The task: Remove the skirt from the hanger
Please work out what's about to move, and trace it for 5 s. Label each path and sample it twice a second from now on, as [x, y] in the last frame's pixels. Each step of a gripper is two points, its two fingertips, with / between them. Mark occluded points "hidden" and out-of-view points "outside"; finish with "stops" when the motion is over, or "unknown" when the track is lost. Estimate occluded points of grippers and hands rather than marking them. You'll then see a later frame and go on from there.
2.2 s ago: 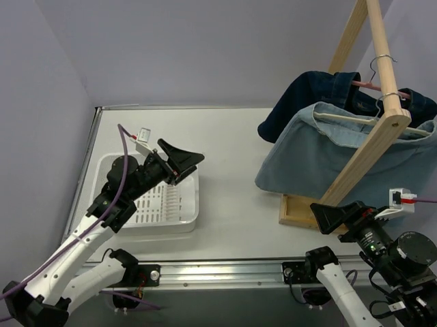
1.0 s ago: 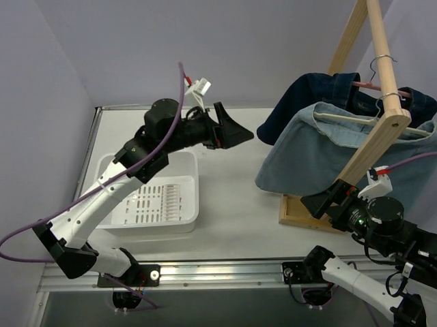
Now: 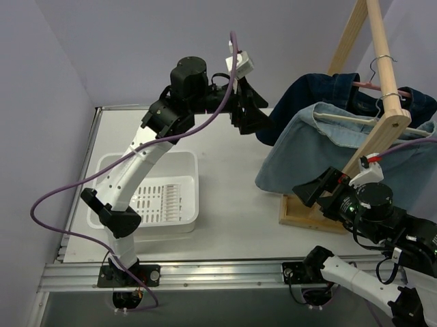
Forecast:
light blue denim skirt: [348, 159] [348, 159] [348, 159] [349, 160] [352, 161] [352, 157] [346, 148] [338, 145] [309, 153] [264, 170] [238, 184]
cream hanger: [371, 125] [371, 125] [371, 125] [372, 126] [374, 125] [374, 120] [370, 112] [361, 109] [333, 117] [286, 134] [255, 148]
robot's left gripper: [268, 103]/[276, 123] [287, 105]/[288, 128] [302, 108]/[304, 130] [316, 113]/[317, 131] [324, 127]/[324, 129] [325, 121]/[326, 123] [324, 109]/[325, 112] [317, 104]/[317, 106] [291, 111]/[292, 113] [243, 128]/[245, 130] [213, 153]/[215, 155]
robot's right gripper: [292, 185]/[313, 195] [300, 184]/[319, 196] [304, 183]/[323, 196] [309, 186]/[327, 198] [312, 187]/[330, 199] [316, 189]/[334, 202] [318, 190]/[337, 202] [318, 190]/[337, 202] [318, 191]/[338, 201] [297, 181]/[320, 187] [268, 162]/[289, 166]

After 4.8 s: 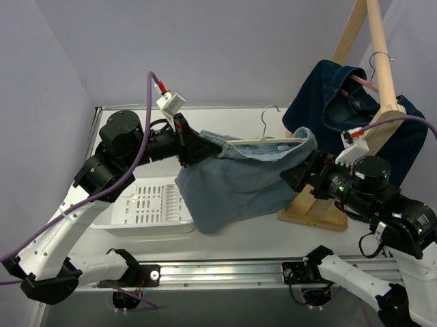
light blue denim skirt: [242, 178] [234, 191] [232, 196] [232, 196] [233, 196] [238, 192] [246, 192] [250, 193] [249, 194] [260, 188] [282, 185]
dark blue denim skirt: [354, 124] [350, 117] [352, 121] [352, 123] [352, 125] [349, 123] [347, 122] [346, 124] [344, 124] [351, 126] [356, 126]
cream hanger: [259, 143] [250, 154] [248, 159] [249, 159] [250, 160] [255, 157] [262, 154] [265, 155] [265, 156] [278, 150] [288, 147]
pink hanger: [367, 89] [367, 88] [367, 88] [367, 88] [367, 88] [367, 87] [367, 87] [367, 87] [367, 87] [372, 90] [376, 92]
wooden clothes rack: [350, 130] [350, 130] [350, 130] [350, 130] [350, 130] [350, 130] [350, 130] [350, 130] [351, 131] [357, 132] [361, 133]
robot's left gripper: [220, 144]/[222, 146] [212, 158]/[214, 159] [217, 158]/[219, 159] [218, 158]/[220, 159] [220, 158]/[221, 159] [217, 158]/[224, 161] [209, 166]/[214, 170] [212, 170]/[213, 170] [210, 171]/[210, 171] [198, 179]/[203, 183] [201, 179]/[209, 184]
robot's right gripper: [280, 170]/[302, 174] [259, 148]/[279, 152] [245, 143]/[264, 145] [246, 142]/[257, 143] [247, 145]/[250, 146] [255, 143]/[255, 143] [263, 139]/[263, 139] [270, 138]/[270, 138] [271, 140]/[271, 140] [290, 136]/[290, 136] [297, 134]/[297, 134]

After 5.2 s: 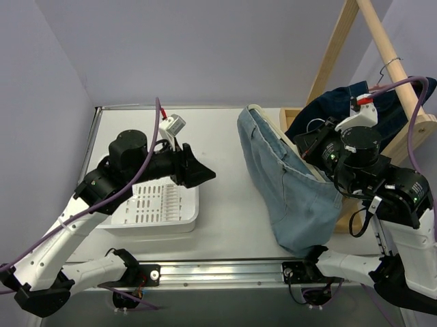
light blue denim skirt: [292, 187] [278, 191] [275, 196] [269, 197] [262, 193] [237, 158] [194, 146] [157, 152] [144, 155] [149, 180] [155, 194]
dark blue denim skirt: [356, 126] [352, 128] [351, 128] [350, 128] [349, 128] [350, 127] [346, 128] stops
cream hanger: [290, 149] [295, 153] [291, 155] [286, 151] [285, 149] [304, 132] [286, 86] [259, 60] [269, 77] [263, 99] [253, 130]
robot's left gripper: [205, 166]/[216, 173] [215, 148]/[223, 168] [207, 138]/[217, 162] [220, 149]/[224, 165] [207, 150]/[207, 150] [183, 118]/[183, 118] [163, 103]/[164, 103] [125, 89]/[126, 90] [107, 92]/[108, 92] [144, 138]/[145, 138] [158, 167]/[172, 165]
robot's right gripper: [295, 135]/[295, 135] [300, 137]/[300, 137] [294, 146]/[294, 146] [291, 148]/[291, 148] [306, 138]/[306, 138] [313, 114]/[313, 114] [299, 75]/[299, 75] [261, 60]/[261, 60] [283, 71]/[283, 71] [280, 87]/[280, 87] [270, 112]/[270, 112]

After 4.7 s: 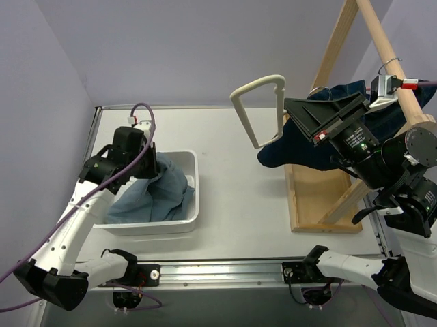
cream hanger: [264, 108] [245, 144] [247, 166] [251, 172] [252, 169] [257, 159] [291, 141] [334, 129] [366, 132] [373, 141] [383, 136]
robot's left gripper: [158, 169]/[159, 169] [161, 159]/[177, 156] [171, 117]/[180, 125] [196, 136]/[198, 149] [214, 160]/[216, 166] [215, 152]/[215, 152] [242, 134]/[243, 134] [289, 120]/[289, 120] [325, 128]/[325, 129] [328, 135]/[328, 136] [308, 136]/[318, 160]
robot's right gripper: [279, 97]/[279, 97] [259, 129]/[259, 129] [261, 153]/[261, 153] [262, 153]/[262, 153] [258, 151]/[258, 151] [265, 157]/[282, 161] [288, 197]/[288, 197] [287, 215]/[287, 215] [289, 217]/[289, 217] [292, 217]/[292, 217] [294, 217]/[294, 217]

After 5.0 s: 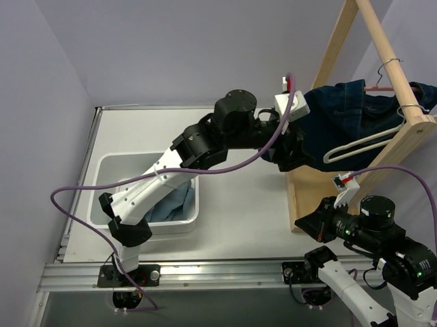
dark blue denim skirt: [345, 127] [345, 127] [345, 127] [345, 127] [347, 127] [349, 131] [347, 129] [348, 120] [323, 122] [278, 121] [246, 154]
cream hanger: [384, 136] [377, 142] [383, 146] [377, 139] [385, 144] [381, 142] [378, 143] [379, 144] [378, 144] [379, 142] [383, 140]
pink hanger: [375, 92] [375, 92] [375, 92] [375, 92] [376, 93] [378, 95] [374, 91] [375, 80] [345, 82] [298, 85] [266, 112]
robot's left gripper: [305, 134]/[315, 158] [265, 74]/[281, 104] [285, 78]/[297, 99] [304, 79]/[312, 101] [323, 98]/[326, 107] [327, 102]/[328, 103] [324, 96]/[325, 97] [322, 85]/[323, 86] [302, 88]/[303, 89] [257, 92]/[258, 92] [211, 129]/[212, 130]
robot's right gripper: [294, 217]/[294, 217] [296, 217]/[296, 217] [293, 212]/[293, 212] [294, 207]/[294, 207] [299, 205]/[299, 205] [300, 204]/[300, 204] [301, 205]/[301, 205] [303, 206]/[303, 206] [303, 206]/[303, 206] [297, 193]/[297, 193] [279, 149]/[279, 149]

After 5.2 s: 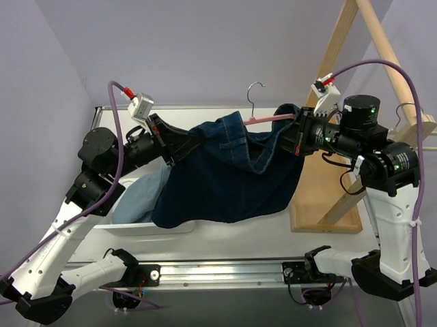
dark blue denim skirt: [231, 170] [220, 170] [219, 169] [219, 168] [220, 169] [219, 170] [219, 170] [222, 165] [227, 164] [220, 167] [212, 169]
pink hanger: [251, 125] [246, 126] [246, 124] [247, 124] [247, 125] [248, 126] [248, 129] [252, 123] [259, 121] [269, 126] [270, 127]
robot's left gripper: [204, 135]/[205, 136] [205, 131]/[207, 131] [206, 131]/[207, 132] [206, 131]/[207, 132] [206, 132]/[207, 133] [208, 133]/[209, 134] [206, 131]/[213, 135] [198, 134]/[206, 142] [198, 146]/[198, 146] [179, 138]/[179, 138] [163, 144]/[163, 144]
robot's right gripper: [271, 138]/[271, 138] [253, 141]/[254, 141] [244, 124]/[249, 124] [247, 115]/[253, 114] [245, 113]/[250, 113] [243, 115]/[245, 115] [245, 116]/[245, 116] [250, 108]/[250, 108] [257, 104]/[257, 104] [272, 112]/[272, 112] [287, 109]/[287, 109]

